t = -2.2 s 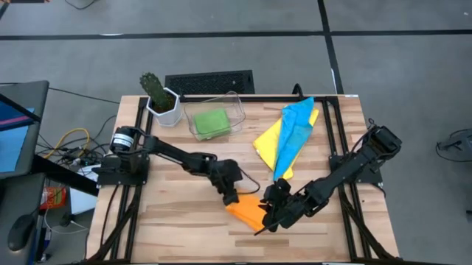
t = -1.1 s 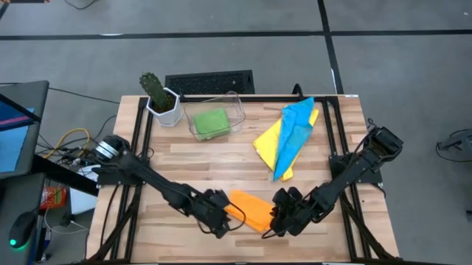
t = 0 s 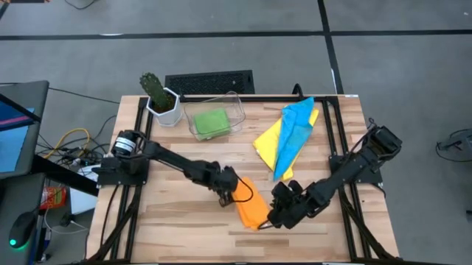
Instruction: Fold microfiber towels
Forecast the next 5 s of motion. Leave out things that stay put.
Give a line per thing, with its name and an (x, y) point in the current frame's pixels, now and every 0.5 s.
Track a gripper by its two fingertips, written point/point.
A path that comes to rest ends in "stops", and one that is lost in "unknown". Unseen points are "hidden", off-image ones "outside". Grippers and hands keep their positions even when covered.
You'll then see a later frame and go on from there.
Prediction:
orange microfiber towel: (251, 203) (250, 203) (249, 208) (248, 211) (248, 211) (248, 210) (248, 209) (246, 204) (236, 183) (210, 141) (199, 116)
robot's left gripper: (227, 185)/(227, 185) (228, 183)/(228, 183) (235, 216)/(235, 216) (228, 191)/(228, 191) (239, 201)/(239, 201) (242, 217)/(242, 217) (240, 221)/(240, 221) (234, 213)/(234, 213) (211, 180)/(211, 180) (179, 143)/(179, 143) (168, 135)/(168, 135)
robot's right gripper: (270, 205)/(273, 201) (264, 197)/(267, 193) (263, 220)/(266, 217) (253, 223)/(255, 219) (267, 186)/(269, 178) (259, 194)/(260, 182) (257, 196)/(259, 185) (257, 194)/(257, 194) (245, 167)/(245, 167) (215, 132)/(215, 131) (204, 104)/(204, 104)

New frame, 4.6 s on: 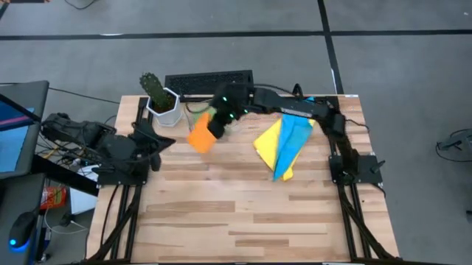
orange microfiber towel: (204, 132) (198, 112) (204, 120) (212, 121) stops
blue microfiber towel: (293, 135) (293, 135) (293, 135) (293, 135) (293, 135) (293, 135) (293, 135) (293, 135) (292, 135) (278, 139) (262, 157)
robot's left gripper: (176, 140)/(176, 140) (167, 134)/(167, 134) (166, 131)/(166, 131) (165, 128)/(165, 128) (163, 126)/(165, 129) (182, 138)/(185, 141) (190, 135)/(193, 137) (189, 132)/(193, 134) (189, 131)/(192, 133) (189, 132)/(193, 134) (210, 148)/(212, 153)
robot's right gripper: (210, 125)/(210, 125) (207, 104)/(207, 104) (216, 113)/(217, 113) (222, 112)/(224, 111) (240, 105)/(247, 99) (283, 110)/(292, 104) (293, 116)/(302, 114) (289, 120)/(297, 118) (289, 115)/(290, 114) (266, 117)/(266, 117) (255, 159)/(256, 158)

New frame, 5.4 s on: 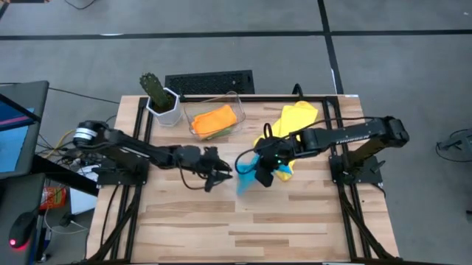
blue microfiber towel: (258, 171) (254, 175) (252, 177) (252, 180) (246, 171) (239, 162) (232, 133) (229, 150) (226, 179) (224, 194) (224, 191)
robot's left gripper: (232, 171)/(232, 177) (236, 167)/(237, 173) (242, 171)/(243, 178) (242, 177)/(242, 178) (236, 176)/(236, 176) (205, 161)/(205, 161) (186, 127)/(186, 127) (183, 147)/(183, 147) (182, 209)/(182, 209) (186, 206)/(186, 206) (194, 180)/(194, 180)
robot's right gripper: (254, 168)/(254, 168) (255, 174)/(255, 173) (253, 176)/(253, 175) (253, 177)/(253, 175) (253, 176)/(254, 176) (265, 137)/(265, 137) (262, 102)/(262, 102) (263, 133)/(263, 133) (258, 210)/(258, 210) (261, 206)/(261, 206) (257, 178)/(257, 178)

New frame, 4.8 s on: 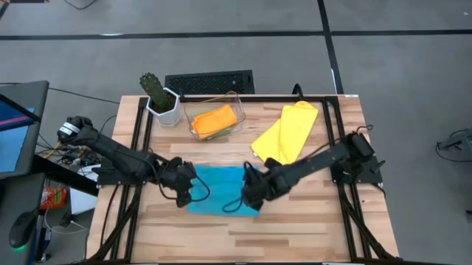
robot's left gripper: (192, 187)/(192, 187) (196, 173)/(196, 173) (193, 178)/(193, 178) (194, 177)/(194, 177) (198, 172)/(199, 174) (197, 170)/(199, 174) (204, 166)/(206, 170) (206, 169)/(207, 171) (202, 167)/(202, 167) (205, 170)/(205, 170) (205, 170)/(205, 170)
robot's right gripper: (257, 183)/(257, 183) (258, 176)/(258, 176) (257, 181)/(257, 181) (258, 176)/(258, 176) (257, 175)/(258, 173) (256, 170)/(259, 166) (257, 168)/(264, 160) (244, 172)/(247, 168) (254, 169)/(254, 169) (250, 168)/(250, 167) (253, 174)/(253, 173)

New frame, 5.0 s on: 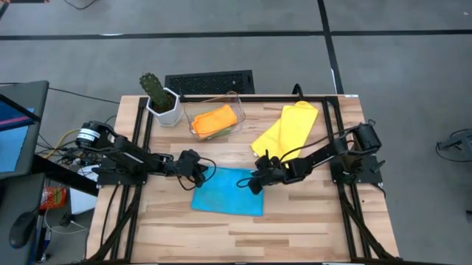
robot's left gripper: (205, 170)/(205, 170) (205, 174)/(205, 174) (206, 180)/(206, 180) (209, 202)/(209, 202) (214, 214)/(214, 214) (213, 214)/(213, 214) (213, 215)/(213, 215) (211, 217)/(211, 217) (212, 218)/(212, 218) (213, 219)/(213, 219) (220, 211)/(220, 211)
robot's right gripper: (253, 174)/(253, 173) (255, 166)/(255, 165) (248, 198)/(249, 197) (249, 213)/(249, 212) (250, 213)/(251, 213) (252, 209)/(252, 208) (257, 209)/(257, 209) (263, 216)/(263, 215) (261, 215)/(262, 214) (261, 210)/(262, 208) (264, 210)/(264, 209)

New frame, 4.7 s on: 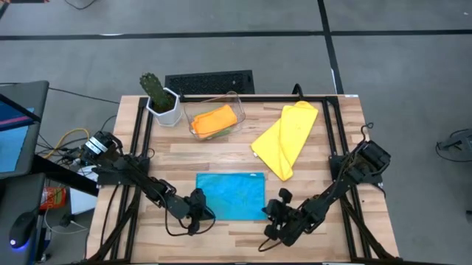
robot's left gripper: (214, 218)/(214, 218) (222, 208)/(222, 208) (223, 208)/(223, 208) (235, 222)/(235, 222) (233, 221)/(233, 221) (231, 221)/(231, 221) (231, 220)/(231, 220) (230, 220)/(230, 220) (229, 218)/(229, 218) (223, 210)/(223, 210) (235, 214)/(235, 214)
robot's right gripper: (262, 210)/(263, 209) (262, 212)/(263, 211) (263, 210)/(264, 208) (261, 218)/(262, 210) (266, 221)/(266, 213) (267, 219)/(267, 215) (254, 215)/(254, 213) (243, 212)/(243, 211) (251, 223)/(251, 223) (247, 220)/(247, 220) (246, 220)/(246, 219)

